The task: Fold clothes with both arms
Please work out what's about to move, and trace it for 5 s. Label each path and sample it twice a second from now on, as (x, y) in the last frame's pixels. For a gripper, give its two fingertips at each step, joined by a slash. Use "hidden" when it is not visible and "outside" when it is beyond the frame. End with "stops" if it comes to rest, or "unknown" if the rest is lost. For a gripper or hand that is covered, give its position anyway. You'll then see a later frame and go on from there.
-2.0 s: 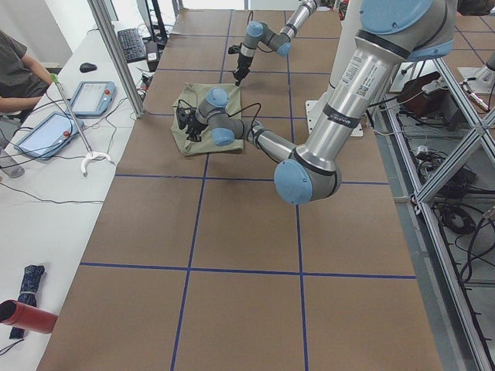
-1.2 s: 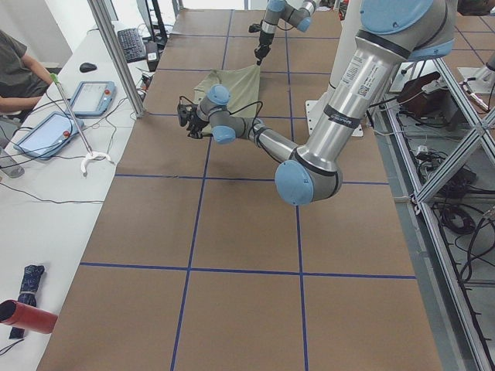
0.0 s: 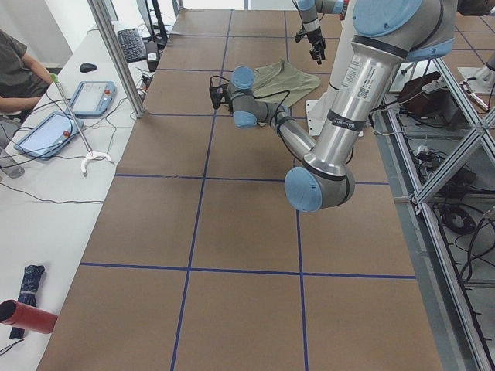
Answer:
olive green shirt: (271, 90) (271, 90) (271, 90) (271, 90) (271, 90) (271, 90) (266, 96) (257, 103) (246, 107) (234, 111) (232, 112)
robot's left gripper: (232, 110)/(230, 103) (252, 112)/(249, 104) (264, 124)/(261, 116) (263, 125)/(259, 117) (261, 126)/(258, 118) (260, 128)/(258, 121) (246, 130)/(246, 129) (209, 130)/(209, 130) (178, 126)/(178, 125) (179, 124)/(178, 119) (194, 130)/(194, 123)
robot's right gripper: (321, 66)/(324, 61) (302, 67)/(310, 60) (270, 64)/(279, 60) (265, 64)/(274, 60) (264, 65)/(274, 61) (261, 66)/(270, 63) (260, 66)/(270, 63) (258, 65)/(268, 62) (253, 63)/(262, 61) (249, 70)/(258, 67) (258, 88)/(260, 80)

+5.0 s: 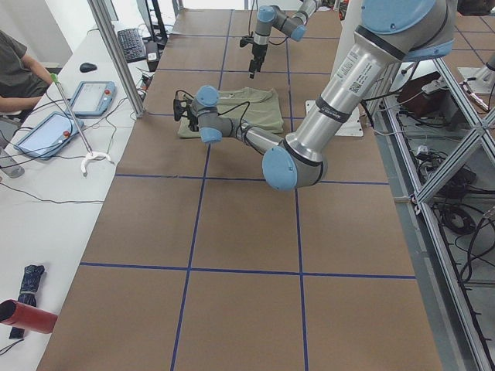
robot's right gripper: (258, 89)/(261, 81) (267, 97)/(262, 87) (272, 100)/(264, 91) (272, 100)/(267, 95) (269, 93)/(269, 93) (274, 89)/(274, 89) (276, 91)/(273, 86) (271, 92)/(271, 83) (269, 95)/(277, 88) (274, 98)/(282, 92) (271, 97)/(279, 92)

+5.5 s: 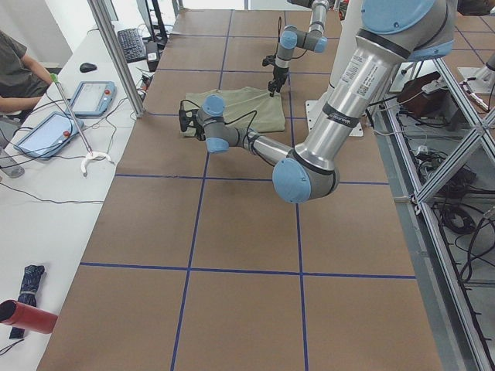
robot's left gripper: (197, 135)/(196, 128) (197, 135)/(196, 128) (201, 130)/(200, 122) (234, 122)/(232, 116) (269, 125)/(265, 119) (278, 131)/(273, 124) (282, 131)/(278, 124) (283, 131)/(279, 125) (281, 128)/(281, 128) (284, 125)/(284, 125) (291, 124)/(291, 124)
robot's right gripper: (272, 97)/(278, 93) (274, 96)/(275, 95) (274, 94)/(274, 93) (274, 92)/(274, 92) (273, 92)/(274, 92) (274, 92)/(274, 92) (274, 92)/(274, 92) (274, 91)/(275, 91) (274, 91)/(275, 91) (276, 91)/(277, 91) (287, 89)/(287, 88)

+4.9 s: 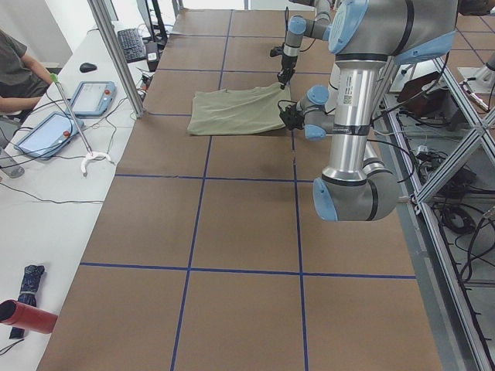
olive green shirt: (241, 111) (241, 110) (241, 109) (238, 109) (231, 110) (229, 110) stops
robot's left gripper: (289, 124)/(289, 124) (294, 118)/(294, 118) (290, 106)/(290, 106) (262, 98)/(262, 98) (237, 105)/(237, 105) (217, 113)/(217, 113) (206, 120)/(206, 119) (187, 132)/(186, 126) (179, 138)/(180, 131) (167, 164)/(171, 156) (157, 203)/(163, 194)
robot's right gripper: (284, 89)/(285, 89) (292, 87)/(293, 86) (285, 79)/(286, 78) (261, 75)/(261, 75) (238, 78)/(239, 78) (226, 83)/(227, 83) (219, 87)/(220, 87) (198, 79)/(203, 74) (195, 62)/(201, 55) (202, 32)/(205, 26) (219, 13)/(220, 6)

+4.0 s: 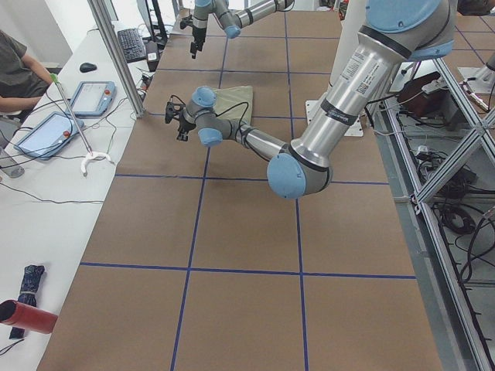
robot's left gripper: (179, 139)/(180, 131) (167, 166)/(171, 158) (156, 205)/(163, 196) (160, 237)/(167, 223) (172, 244)/(184, 219) (167, 234)/(181, 210) (168, 237)/(182, 213) (169, 237)/(182, 213) (168, 237)/(182, 212) (170, 240)/(184, 215) (176, 254)/(187, 228)
robot's right gripper: (195, 61)/(201, 54) (203, 31)/(205, 24) (220, 12)/(221, 6) (229, 10)/(229, 4) (231, 8)/(231, 2) (233, 8)/(233, 2) (234, 11)/(234, 6) stops

